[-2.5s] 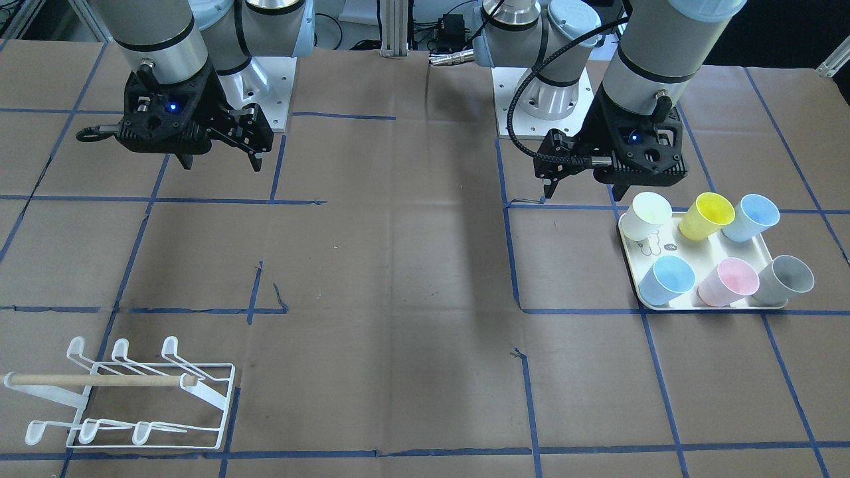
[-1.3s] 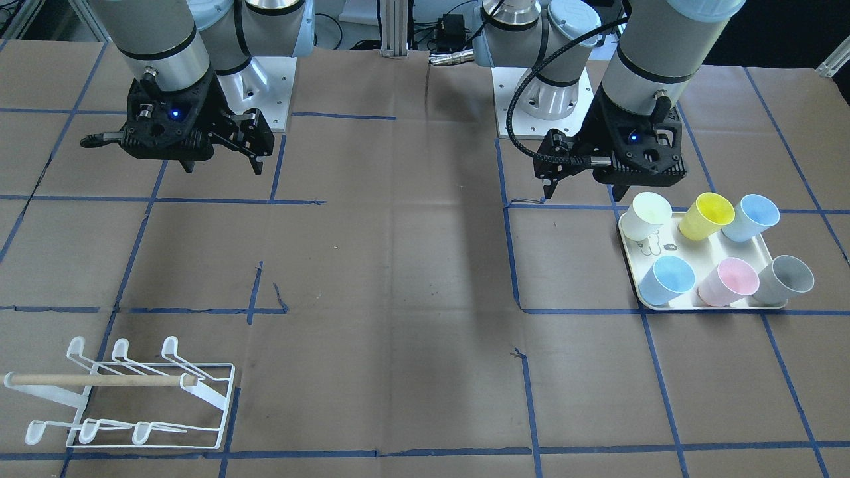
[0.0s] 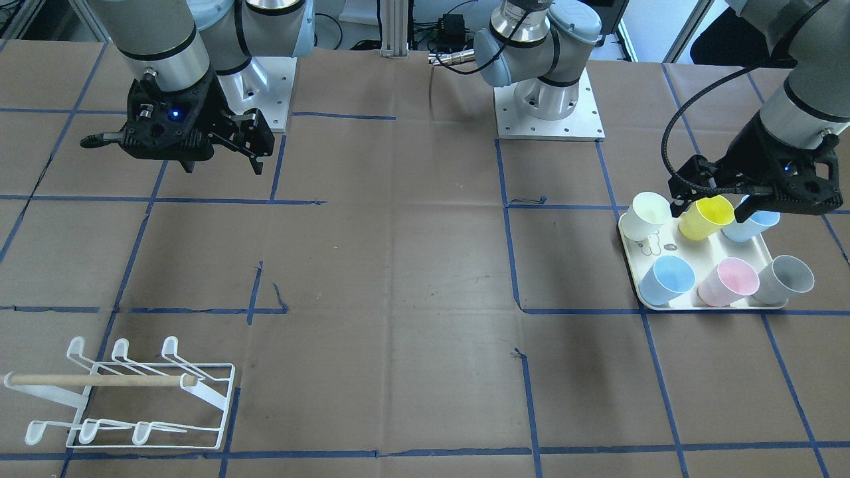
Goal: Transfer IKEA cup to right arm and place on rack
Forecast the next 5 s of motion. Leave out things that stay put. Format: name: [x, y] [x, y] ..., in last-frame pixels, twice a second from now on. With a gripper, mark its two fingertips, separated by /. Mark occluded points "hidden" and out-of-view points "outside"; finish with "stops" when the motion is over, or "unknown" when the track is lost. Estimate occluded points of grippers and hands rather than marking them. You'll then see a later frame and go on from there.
light blue cup: [665, 279] [665, 279] [665, 279] [665, 279] [665, 279] [670, 282] [677, 288] [684, 295] [691, 302] [605, 289] [513, 275]
robot's left gripper: [732, 217]/[674, 212] [720, 253]/[665, 249] [689, 280]/[640, 276] [680, 276]/[634, 274] [674, 274]/[635, 274] [667, 276]/[649, 277] [683, 278]/[682, 278] [732, 264]/[730, 264] [683, 282]/[681, 282] [559, 260]/[557, 259] [477, 246]/[476, 245]
robot's right gripper: [258, 169]/[196, 168] [258, 170]/[196, 168] [258, 170]/[196, 168] [258, 170]/[196, 168] [258, 170]/[196, 168] [258, 170]/[196, 168] [259, 172]/[197, 171] [284, 205]/[223, 211] [325, 222]/[274, 235] [330, 207]/[301, 220] [327, 192]/[322, 204]

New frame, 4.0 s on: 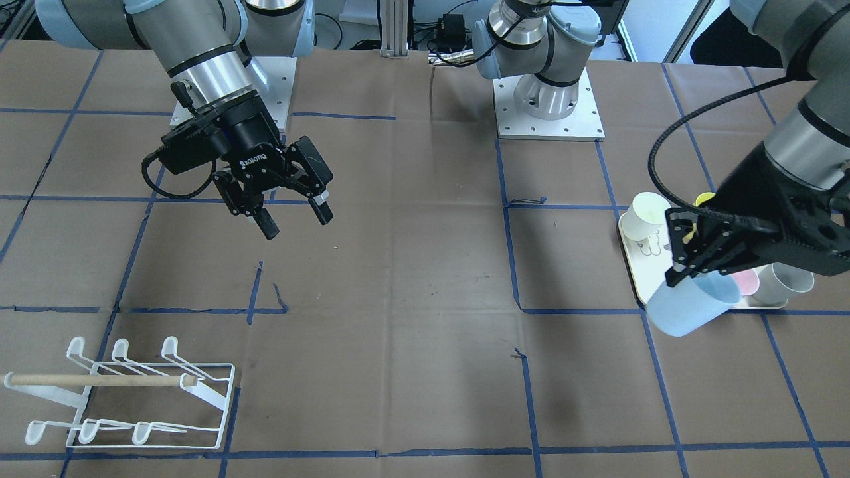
light blue cup: [692, 303] [599, 288] [506, 274] [453, 252] [424, 225] [395, 199] [393, 197] [393, 197] [393, 197] [393, 197] [385, 207]
robot's left gripper: [674, 282]/[672, 281] [551, 258]/[549, 257] [474, 246]/[473, 244] [427, 211]/[426, 209] [387, 175]/[386, 174] [387, 170]/[386, 169] [387, 171]/[386, 169] [387, 171]/[387, 169] [387, 171]/[387, 169] [387, 170]/[387, 169] [395, 180]/[386, 167]
robot's right gripper: [326, 221]/[277, 234] [330, 205]/[303, 218] [327, 191]/[323, 203] [330, 183]/[333, 194] [349, 180]/[348, 191] [354, 195]/[354, 201] [368, 198]/[366, 203] [375, 203]/[372, 208] [384, 210]/[379, 213] [388, 214]/[383, 216] [391, 215]/[387, 217]

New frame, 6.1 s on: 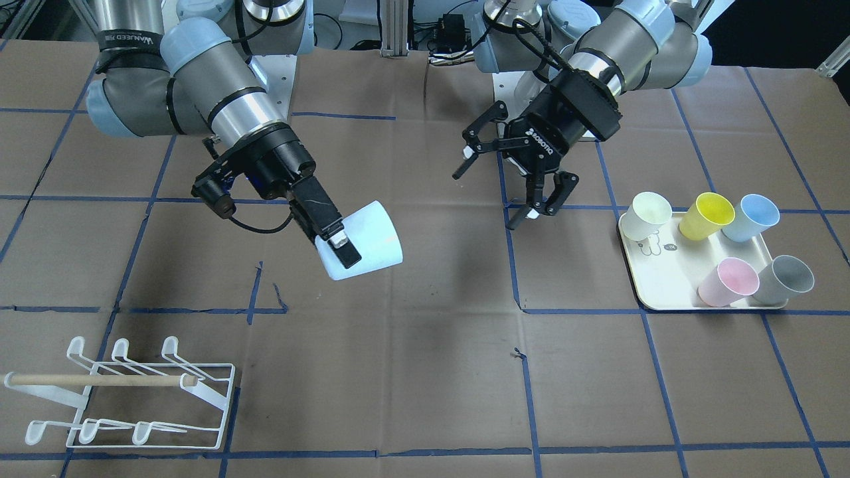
light blue cup: [360, 240] [280, 292] [224, 340] [174, 386] [131, 428] [141, 429] [150, 429] [158, 431] stops
robot's left gripper: [502, 227]/[454, 180] [587, 261]/[533, 234] [633, 251]/[576, 247] [638, 172]/[576, 174] [617, 164]/[555, 166] [608, 184]/[547, 185] [608, 185]/[547, 187] [611, 185]/[551, 185] [657, 184]/[599, 180] [697, 170]/[646, 165] [691, 178]/[644, 173]
robot's right gripper: [357, 260]/[352, 266] [282, 304]/[266, 316] [200, 358]/[157, 373] [151, 415]/[93, 429] [146, 438]/[90, 449] [131, 444]/[77, 453] [146, 438]/[91, 447] [153, 431]/[81, 442] [143, 420]/[66, 431] [165, 371]/[83, 387] [249, 283]/[195, 305]

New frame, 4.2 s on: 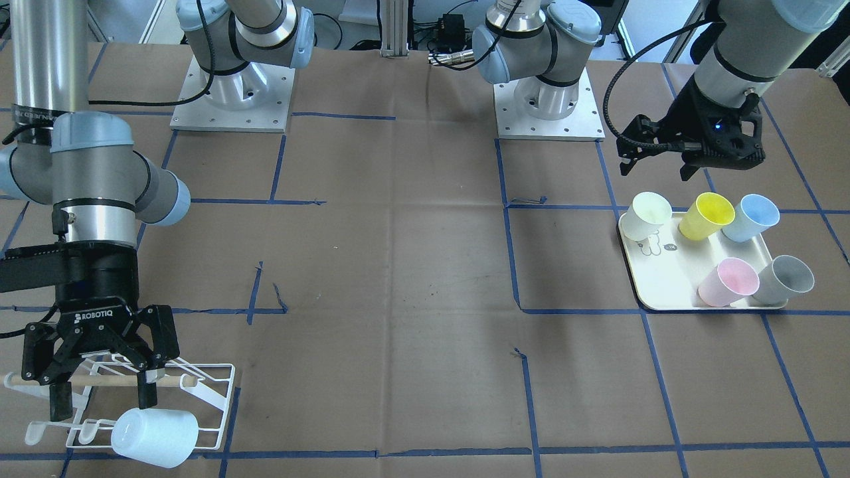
white cup: [645, 216] [645, 216] [645, 216] [645, 216] [645, 216] [654, 216] [671, 216] [688, 245] [705, 275] [682, 291] [581, 279]
robot's left gripper: [677, 178]/[622, 174] [699, 170]/[650, 165] [682, 188]/[636, 184] [660, 212]/[617, 210] [653, 216]/[612, 213] [646, 210]/[626, 209] [655, 207]/[654, 207] [720, 189]/[718, 189] [723, 246]/[721, 245] [618, 280]/[617, 279] [512, 267]/[511, 266]
robot's right gripper: [145, 408]/[66, 420] [197, 341]/[123, 359] [273, 253]/[229, 277] [312, 205]/[293, 240] [307, 180]/[308, 221] [308, 184]/[310, 226] [312, 209]/[314, 243] [312, 208]/[313, 242] [311, 213]/[313, 244] [305, 196]/[314, 226] [305, 191]/[315, 220]

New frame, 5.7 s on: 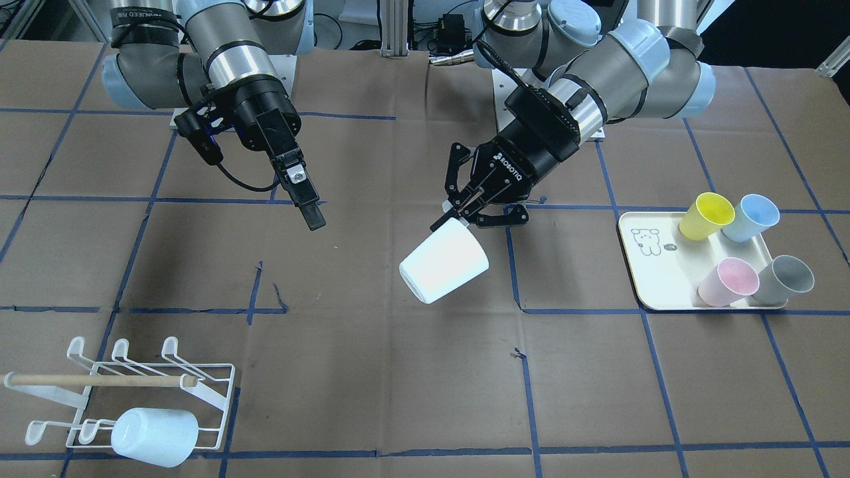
white cup: [444, 263] [428, 253] [424, 250] [422, 248] [422, 248] [422, 248] [423, 247] [426, 244] [426, 242] [408, 251] [353, 278]
robot's left gripper: [434, 235]/[433, 233] [419, 226]/[418, 224] [415, 223]/[414, 222] [415, 222]/[413, 221] [415, 222]/[413, 220] [415, 221]/[413, 220] [415, 221]/[414, 220] [416, 218]/[415, 217] [428, 228]/[408, 204] [481, 245]/[430, 195] [583, 268]/[523, 232]
robot's right gripper: [311, 204]/[319, 226] [340, 208]/[346, 225] [370, 226]/[372, 238] [387, 241]/[388, 251] [404, 261]/[403, 268] [410, 272]/[409, 278] [414, 276]/[412, 280] [417, 283]/[415, 285] [417, 284]/[415, 285] [415, 286]/[413, 288] [357, 315]/[355, 319]

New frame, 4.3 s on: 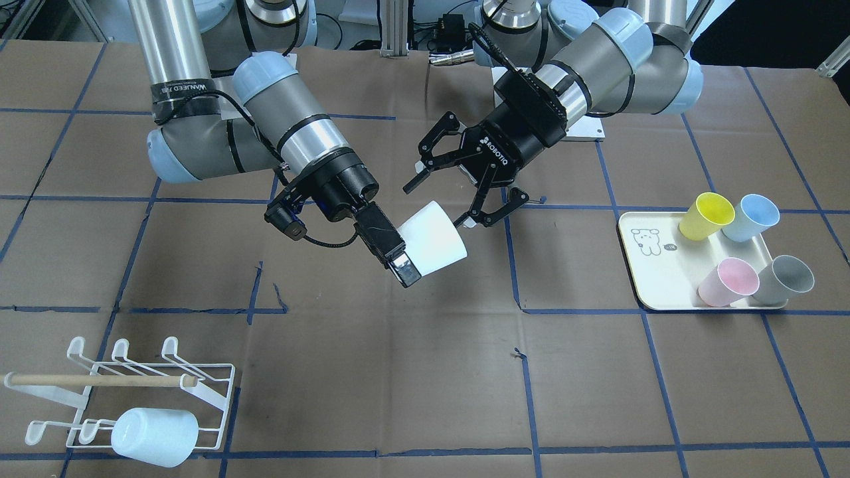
white cup: [426, 242] [371, 269] [312, 297] [235, 325] [126, 371] [30, 415] [24, 428] [17, 434] [17, 433] [25, 432] [32, 432]
robot's left gripper: [455, 238]/[412, 191] [548, 258]/[490, 216] [634, 284]/[573, 266] [644, 249]/[581, 244] [631, 192]/[566, 191] [616, 182]/[550, 180] [615, 180]/[549, 178] [620, 182]/[555, 181] [626, 184]/[560, 184] stops
robot's right gripper: [417, 284]/[415, 286] [386, 302]/[384, 305] [288, 341]/[286, 348] [160, 380]/[138, 390] [44, 418]/outside outside outside outside outside outside [21, 460]/outside

